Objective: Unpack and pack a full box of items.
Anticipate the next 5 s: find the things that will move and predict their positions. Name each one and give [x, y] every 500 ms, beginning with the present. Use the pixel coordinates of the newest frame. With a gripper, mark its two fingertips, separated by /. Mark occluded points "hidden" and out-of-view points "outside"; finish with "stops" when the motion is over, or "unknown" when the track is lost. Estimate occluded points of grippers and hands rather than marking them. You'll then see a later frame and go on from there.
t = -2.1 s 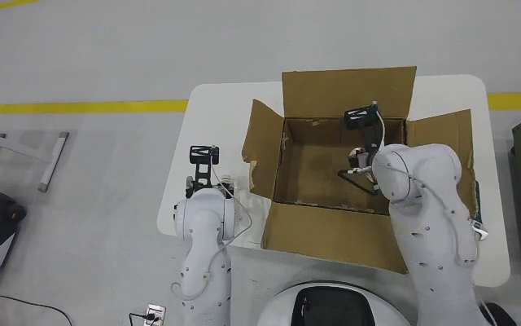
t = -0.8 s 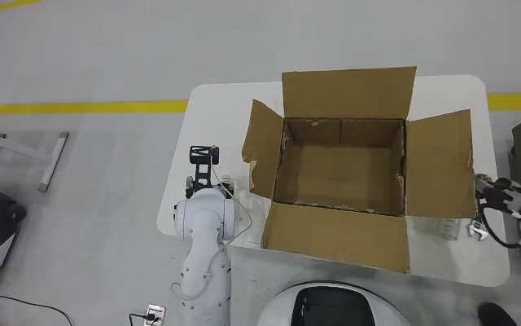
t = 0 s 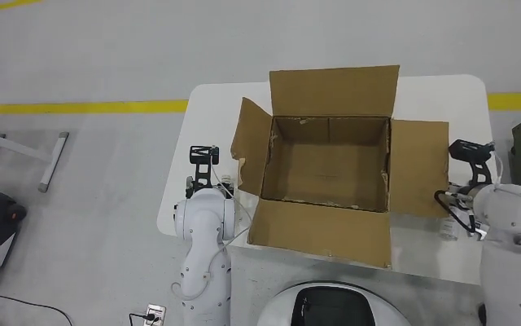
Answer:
robot's left gripper: [185, 185]/[235, 187] [185, 185]/[235, 187] [185, 185]/[235, 187] [185, 185]/[235, 187] [185, 185]/[235, 187] [185, 185]/[235, 187] [185, 186]/[235, 187] [185, 201]/[234, 208] [197, 207]/[242, 216] [199, 209]/[241, 217] [211, 215]/[232, 219]
robot's right gripper: [431, 190]/[435, 191] [424, 191]/[432, 193] [430, 178]/[457, 185] [486, 159]/[487, 159] [497, 132]/[497, 132] [505, 117]/[506, 117] stops

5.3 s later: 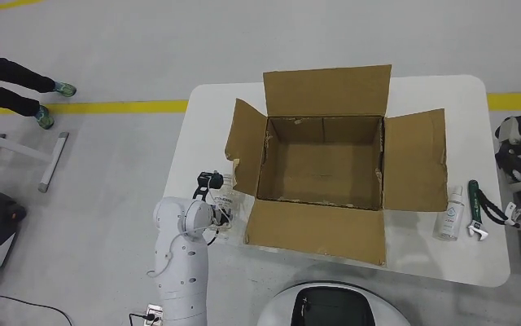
clear plastic bottle with blue and white label: [223, 205] [217, 172] [212, 139] [244, 123] [287, 137] [296, 141] [325, 150] [319, 159] [305, 166] [331, 174] [320, 175]
robot's left gripper: [211, 214]/[230, 218] [186, 192]/[209, 193] [183, 153]/[210, 156] [234, 136]/[261, 145] [269, 150]/[294, 162] [289, 147]/[315, 161] [315, 159]/[341, 169] [298, 176]/[322, 178] [288, 182]/[320, 182] [283, 159]/[334, 171] [271, 131]/[326, 167]
robot's right gripper: [505, 117]/[506, 117] [505, 117]/[506, 117] [505, 117]/[506, 117] [505, 117]/[506, 117] [505, 117]/[506, 117] [505, 117]/[506, 117] [505, 117]/[506, 117] [505, 117]/[506, 117] [505, 117]/[506, 117] [515, 125]/[515, 125] [504, 164]/[504, 164]

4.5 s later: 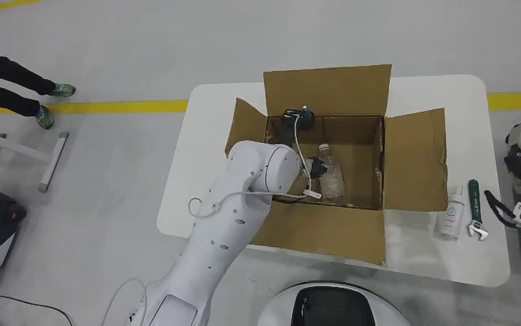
clear plastic bottle with blue and white label: [331, 174] [320, 175] stops
small white spray bottle: [453, 214] [453, 214] [453, 214] [453, 214] [454, 214] [455, 212] [453, 189] [448, 152] [407, 139] [354, 155] [335, 168]
robot's left gripper: [283, 159]/[334, 171] [271, 131]/[326, 167] [250, 125]/[308, 165] [251, 125]/[308, 165] [251, 125]/[308, 165] [251, 125]/[308, 165] [251, 125]/[308, 165] [210, 117]/[277, 145] [179, 124]/[249, 143] stops
robot's right gripper: [515, 125]/[515, 125] [504, 164]/[504, 164] [493, 187]/[494, 188] [454, 208]/[508, 216] [442, 216]/[476, 220] [441, 217]/[472, 220] [464, 183]/[476, 187] [483, 139]/[491, 142] [394, 144]/[403, 143] [342, 158]/[352, 156] [338, 167]/[347, 164]

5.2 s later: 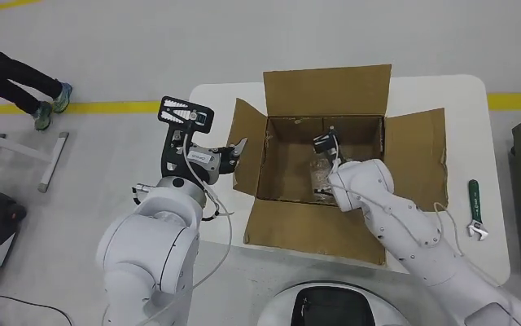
clear plastic bottle with blue and white label: [322, 174] [303, 174] [291, 174] stops
small white spray bottle: [329, 174] [313, 178] [310, 180] [315, 180] [319, 179] stops
robot's right gripper: [337, 173]/[346, 170] [318, 181]/[326, 177] [301, 185]/[323, 175] [357, 128]/[384, 122] outside [479, 191]/[480, 191] [428, 193]/[456, 191] [417, 194]/[444, 192] [413, 194]/[437, 192] [431, 182]/[436, 182] [489, 105]/[495, 106]

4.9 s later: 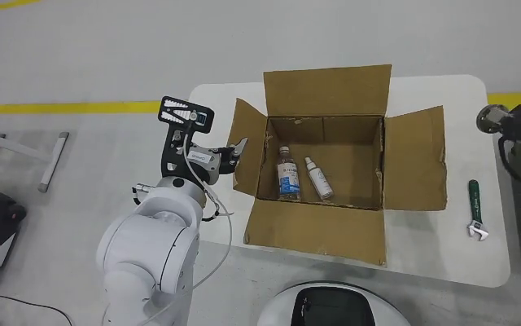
round metal flange: [492, 119] [383, 135] [346, 157] [332, 170] stops
green-handled adjustable wrench: [476, 210] [476, 210] [476, 210] [476, 210] [476, 210] [476, 210] [476, 210] [476, 210] [476, 210] [476, 210] [466, 184]
robot's right gripper: [494, 114]/[499, 115] [381, 134]/[386, 132] [344, 155]/[349, 154] [330, 167]/[334, 165] [312, 165]/[358, 150] [477, 96]/outside [501, 171]/outside [473, 196]/outside [468, 204]/[504, 206] [466, 207]/[495, 208] [466, 207]/[489, 209]

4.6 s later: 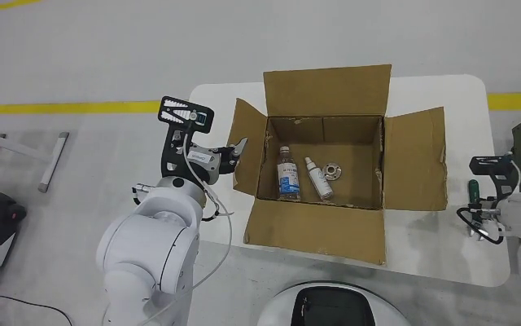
green-handled adjustable wrench: [476, 210] [463, 177] [451, 145] [438, 112] hidden hidden hidden hidden [348, 168] stops
robot's right gripper: [467, 207]/[493, 209] [468, 207]/[486, 208] [501, 146]/[502, 146] [435, 112]/[437, 112] [362, 152]/[363, 152] [352, 159]/[364, 156] [340, 143]/[375, 136] [502, 82]/[502, 82] [447, 137]/[447, 137] [378, 164]/[378, 164] [349, 176]/[350, 176]

